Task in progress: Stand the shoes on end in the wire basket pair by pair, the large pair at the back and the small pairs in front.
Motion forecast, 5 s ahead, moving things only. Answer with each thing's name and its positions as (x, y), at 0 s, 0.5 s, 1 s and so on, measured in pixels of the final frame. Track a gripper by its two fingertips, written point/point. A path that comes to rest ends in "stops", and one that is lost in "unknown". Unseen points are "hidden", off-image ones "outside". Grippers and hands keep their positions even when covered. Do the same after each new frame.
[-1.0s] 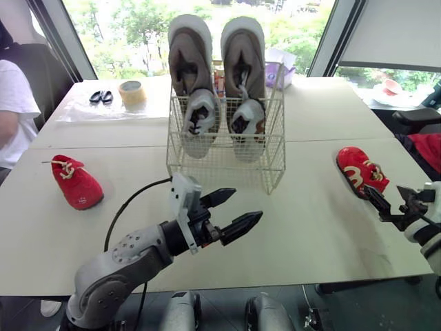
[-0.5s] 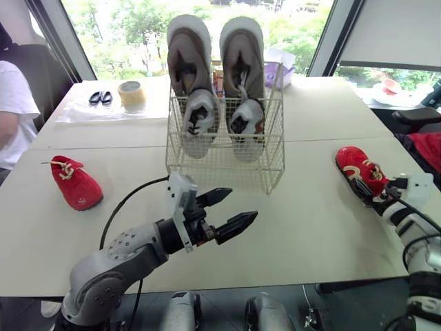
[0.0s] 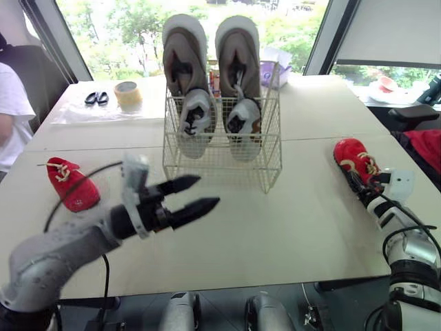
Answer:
small red shoe: (357, 165) (352, 30) (281, 26) (247, 21) (224, 8) (205, 6) (233, 17) (254, 26) (273, 109) (258, 138) (252, 150)
left gripper: (201, 177)/(220, 199) (148, 30)/(158, 39) (182, 1)/(190, 14) (187, 2)/(188, 8) (178, 2)/(173, 0) (171, 6)/(166, 4) (189, 34)/(193, 31) (202, 80)/(211, 83) (178, 147)/(198, 150) (180, 161)/(198, 165) (175, 173)/(194, 179)
right gripper: (347, 171)/(362, 170) (322, 40)/(336, 31) (265, 55)/(281, 38) (309, 33)/(324, 23) (348, 0)/(361, 0) (279, 1)/(291, 0) (288, 0)/(300, 0) (307, 7)/(317, 6) (283, 99)/(295, 81) (261, 134)/(268, 109) (261, 146)/(271, 117)

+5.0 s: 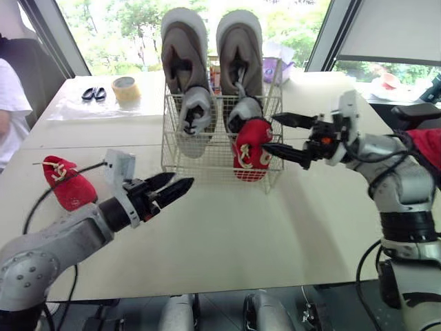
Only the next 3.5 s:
small red shoe: (70, 185) (70, 185) (70, 185) (68, 179) (66, 174) (92, 84) (152, 85) (175, 122)
left gripper: (175, 173)/(194, 179) (125, 145)/(143, 146) (34, 145)/(12, 161) (46, 150)/(32, 165) (58, 155)/(51, 169) (78, 83)/(91, 117) (138, 87)/(158, 130) (163, 122)/(181, 162)
right gripper: (261, 146)/(271, 117) (311, 92)/(318, 62) (280, 185)/(264, 139) (281, 190)/(268, 146) (282, 195)/(272, 153) (286, 171)/(281, 134) (287, 172)/(285, 140) (286, 174)/(288, 144)

